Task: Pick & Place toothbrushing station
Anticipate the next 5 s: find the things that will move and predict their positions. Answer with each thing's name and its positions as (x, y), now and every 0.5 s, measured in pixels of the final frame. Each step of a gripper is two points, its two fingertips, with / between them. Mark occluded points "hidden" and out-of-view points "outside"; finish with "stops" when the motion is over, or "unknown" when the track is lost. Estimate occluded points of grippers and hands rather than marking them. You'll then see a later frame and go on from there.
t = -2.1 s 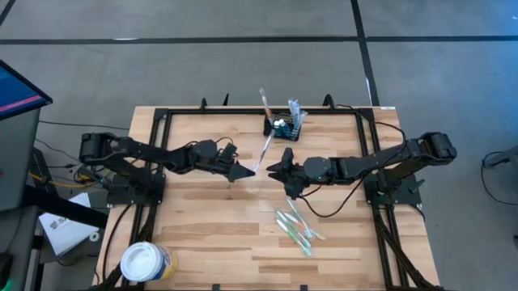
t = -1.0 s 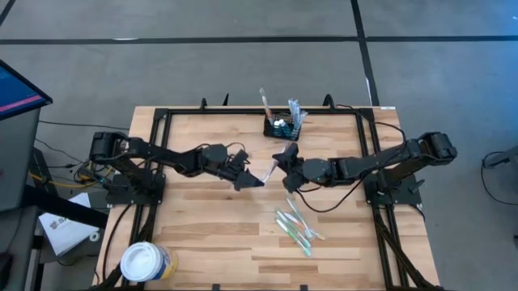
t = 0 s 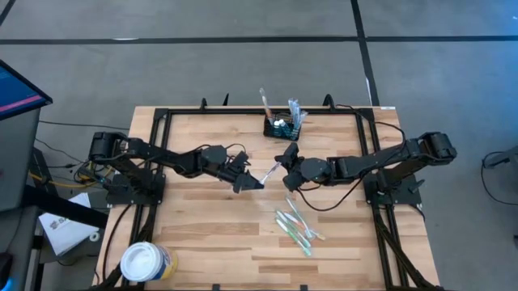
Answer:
purple wrapped toothbrush: (275, 167) (273, 169) (272, 169) (271, 170) (269, 179) (268, 181) (268, 172) (265, 169) stops
robot's left gripper: (264, 186)/(264, 187) (262, 182)/(261, 186) (259, 176)/(256, 183) (258, 169)/(256, 177) (259, 165)/(257, 174) (259, 164)/(258, 172) (259, 164)/(258, 173) (259, 162)/(258, 172) (259, 162)/(259, 172) (263, 161)/(263, 171) (265, 161)/(265, 169)
robot's right gripper: (275, 159)/(275, 158) (275, 160)/(274, 160) (275, 159)/(275, 158) (273, 162)/(273, 161) (268, 175)/(268, 174) (265, 180)/(265, 180) (264, 174)/(264, 174) (263, 171)/(263, 170) stops

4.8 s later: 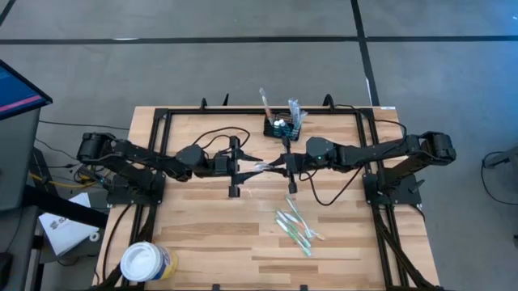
purple wrapped toothbrush: (265, 167) (265, 167) (264, 167) (264, 164) (265, 159) (263, 150) (259, 139) (258, 128) (264, 120) (268, 111) (269, 108)
robot's left gripper: (263, 161)/(263, 171) (268, 161)/(269, 168) (269, 163)/(269, 165) (269, 162)/(269, 163) (269, 157)/(269, 158) (268, 146)/(268, 147) (264, 132)/(264, 132) (260, 123)/(260, 124) (267, 111)/(267, 111) (270, 101)/(270, 101) (271, 96)/(271, 96)
robot's right gripper: (263, 169)/(263, 168) (264, 169)/(263, 168) (264, 169)/(263, 168) (264, 168)/(264, 165) (268, 163)/(267, 154) (271, 164)/(271, 153) (274, 165)/(273, 155) (277, 166)/(277, 157) (277, 173)/(276, 164) stops

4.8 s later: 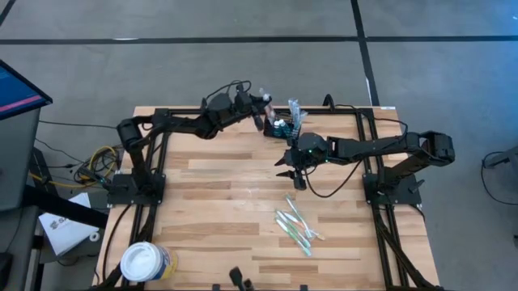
purple wrapped toothbrush: (269, 108) (269, 108) (270, 109) (270, 110) (270, 112) (270, 113) (270, 113) (269, 115) stops
robot's left gripper: (271, 98)/(271, 99) (271, 96)/(271, 96) (270, 98)/(271, 98) (271, 101)/(271, 101) (272, 103)/(272, 103) (271, 103)/(272, 104) (271, 105)/(271, 105) (271, 106)/(272, 107) stops

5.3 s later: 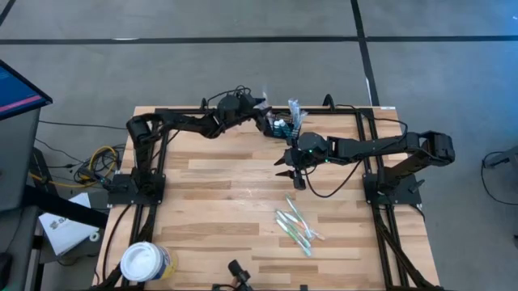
robot's left gripper: (265, 100)/(271, 107) (261, 95)/(266, 102) (266, 108)/(270, 115) (278, 136)/(280, 144) (284, 181)/(282, 191) (285, 186)/(282, 195) stops
robot's right gripper: (276, 175)/(275, 166) (277, 176)/(276, 167) (291, 185)/(290, 177) (299, 201)/(297, 193) (303, 198)/(301, 190) (306, 208)/(305, 199) (310, 221)/(311, 213) (308, 225)/(309, 217) (306, 229)/(307, 223) stops

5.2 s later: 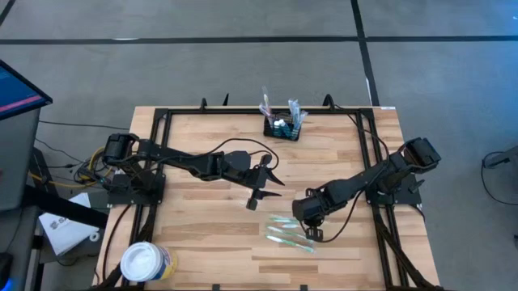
teal wrapped toothbrush: (295, 221) (297, 205) (294, 188) (291, 176) (286, 170) (284, 169) (278, 171) (273, 173) stops
robot's left gripper: (284, 186)/(281, 195) (284, 185)/(282, 195) (285, 180)/(283, 190) (286, 172)/(286, 182) (285, 169)/(285, 177) (284, 163)/(284, 169) (282, 170)/(281, 175) (281, 173)/(280, 178) (279, 176)/(278, 181) (279, 174)/(279, 174) (279, 171)/(279, 172)
robot's right gripper: (306, 222)/(306, 222) (310, 204)/(310, 204) (309, 182)/(309, 182) (305, 169)/(305, 169) (299, 163)/(299, 163) (293, 163)/(293, 163) (286, 164)/(286, 164) (280, 167)/(280, 167) (280, 166)/(280, 166) (280, 167)/(279, 167) (281, 175)/(278, 173)

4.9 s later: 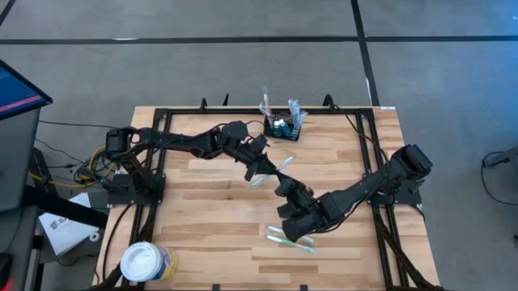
teal wrapped toothbrush: (273, 172) (274, 163) (276, 150) (278, 138) (273, 127) (267, 116) (266, 105) (265, 99) (267, 101) (270, 103) (274, 104)
robot's left gripper: (279, 173)/(279, 173) (280, 163)/(280, 163) (282, 151)/(282, 151) (283, 137)/(284, 138) (272, 121)/(272, 122) (268, 110)/(269, 111) (269, 98)/(269, 98) (268, 92)/(268, 93) (269, 93)/(270, 94) (275, 97)/(276, 98) (278, 97)/(279, 98)
robot's right gripper: (281, 174)/(278, 172) (288, 177)/(287, 172) (295, 179)/(296, 173) (299, 178)/(300, 172) (297, 176)/(298, 170) (300, 173)/(303, 167) (306, 172)/(308, 166) stops

